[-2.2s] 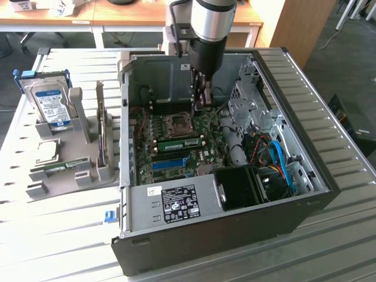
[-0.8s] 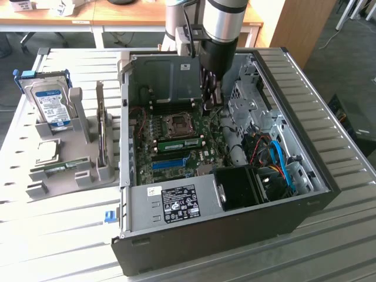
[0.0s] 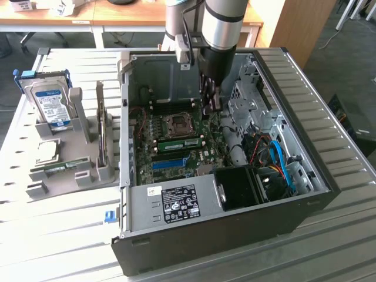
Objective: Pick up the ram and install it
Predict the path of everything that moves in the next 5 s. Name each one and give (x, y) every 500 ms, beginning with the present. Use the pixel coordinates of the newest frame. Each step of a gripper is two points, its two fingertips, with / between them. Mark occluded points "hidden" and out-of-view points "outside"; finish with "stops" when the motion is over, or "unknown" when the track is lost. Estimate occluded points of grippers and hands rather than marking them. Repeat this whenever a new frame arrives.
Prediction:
robot gripper: (204, 116)/(206, 120) (203, 119)/(205, 123) (203, 121)/(205, 125) (203, 124)/(204, 128) (202, 126)/(204, 130) (202, 128)/(204, 132) (202, 130)/(203, 133) (202, 131)/(203, 134) stops

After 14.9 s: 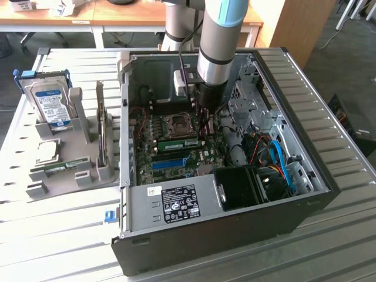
robot gripper: (201, 137)/(202, 140) (201, 137)/(202, 140) (201, 137)/(202, 141) (201, 137)/(202, 141) (201, 137)/(202, 140) (201, 136)/(203, 139) (202, 134)/(203, 137) (202, 131)/(203, 135) stops

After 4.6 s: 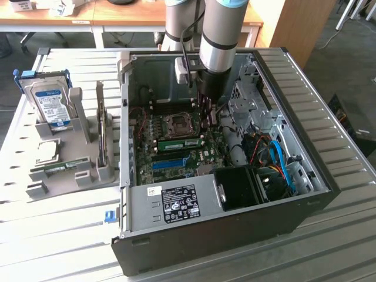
robot gripper: (203, 129)/(204, 132) (200, 129)/(201, 133) (195, 130)/(196, 133) (190, 130)/(191, 134) (185, 131)/(186, 134) (180, 132)/(181, 136) (176, 132)/(177, 136) (173, 133)/(174, 136) (172, 133)/(172, 136) stops

